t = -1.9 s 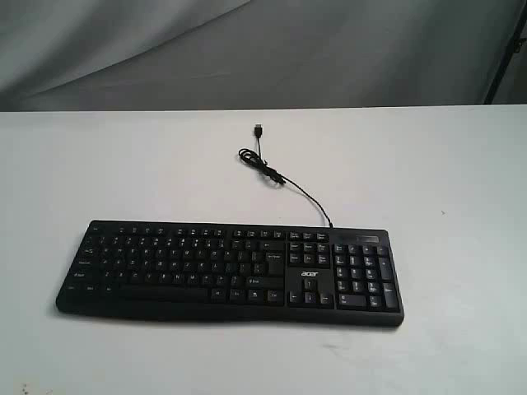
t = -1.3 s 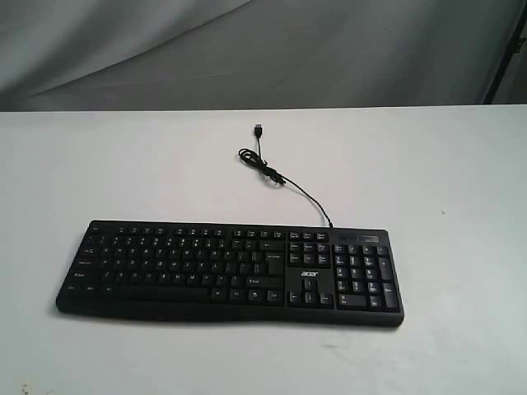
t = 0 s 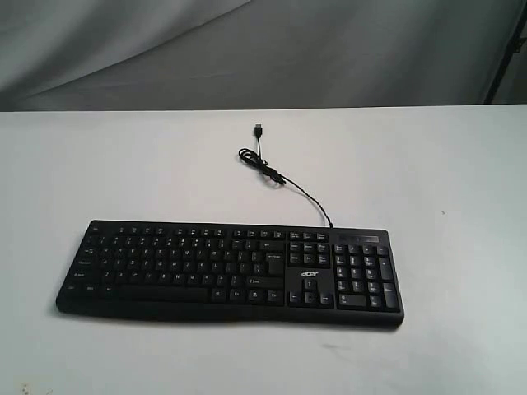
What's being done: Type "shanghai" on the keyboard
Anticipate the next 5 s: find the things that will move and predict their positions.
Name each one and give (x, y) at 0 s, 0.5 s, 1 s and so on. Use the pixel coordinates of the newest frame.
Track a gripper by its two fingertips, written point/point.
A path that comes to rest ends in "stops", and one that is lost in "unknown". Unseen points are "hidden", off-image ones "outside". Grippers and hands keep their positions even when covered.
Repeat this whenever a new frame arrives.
robot's right gripper: outside (502, 33)/(502, 33) outside (230, 120)/(230, 120) (116, 233)/(116, 233) (109, 255)/(109, 255) (111, 262)/(111, 262) (114, 236)/(114, 236) (177, 255)/(177, 255) (166, 254)/(166, 254) (168, 262)/(168, 262)

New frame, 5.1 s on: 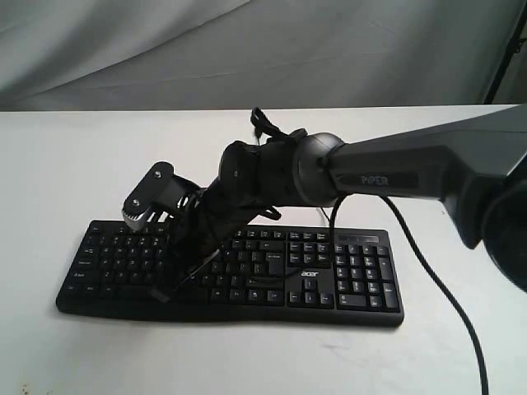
robot's right gripper: (168, 263)/(168, 263) (167, 262)/(167, 262) (91, 243)/(91, 243) (99, 261)/(99, 261) (112, 232)/(112, 232) (167, 266)/(167, 266) (171, 272)/(171, 272) (167, 266)/(167, 266) (148, 257)/(148, 257) (152, 264)/(152, 264) (154, 248)/(154, 248)

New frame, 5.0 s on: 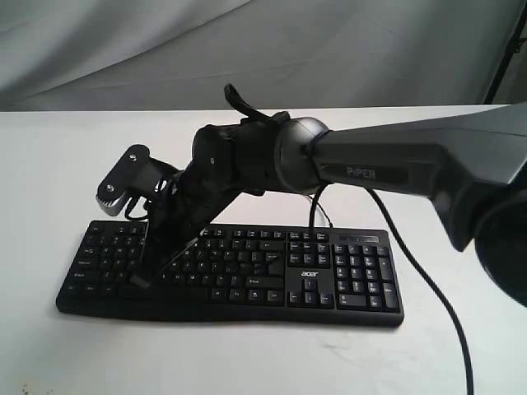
robot's right gripper: (154, 248)/(154, 248) (168, 257)/(168, 257) (169, 263)/(169, 263) (103, 240)/(103, 240) (98, 256)/(98, 256) (97, 260)/(97, 260) (117, 244)/(117, 244) (197, 243)/(197, 243) (190, 245)/(190, 245) (192, 252)/(192, 252) (194, 252)/(194, 252)

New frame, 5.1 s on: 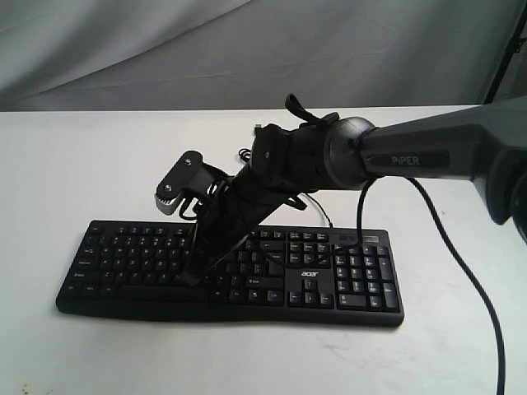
robot's right gripper: (194, 253)/(194, 253) (193, 249)/(193, 249) (200, 222)/(200, 222) (260, 108)/(260, 108) (357, 29)/(357, 29) outside stops

